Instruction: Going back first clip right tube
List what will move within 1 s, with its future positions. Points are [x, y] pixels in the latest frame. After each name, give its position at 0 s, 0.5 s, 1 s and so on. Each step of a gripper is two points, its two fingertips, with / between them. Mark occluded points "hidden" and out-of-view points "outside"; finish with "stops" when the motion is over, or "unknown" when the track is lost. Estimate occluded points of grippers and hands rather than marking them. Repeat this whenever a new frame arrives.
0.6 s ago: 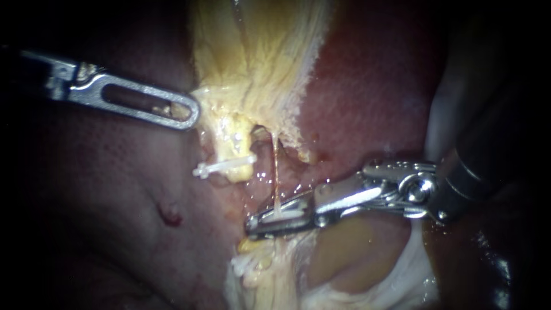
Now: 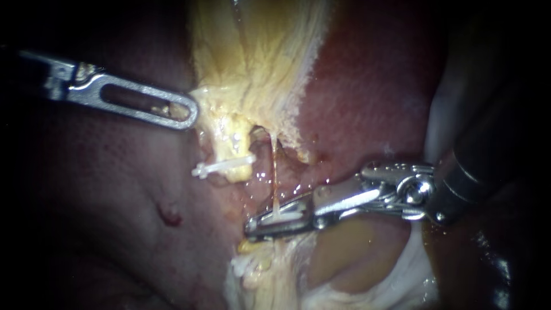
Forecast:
right gripper: [246, 222]/[247, 234] [257, 207]/[258, 248] [278, 187]/[279, 235]

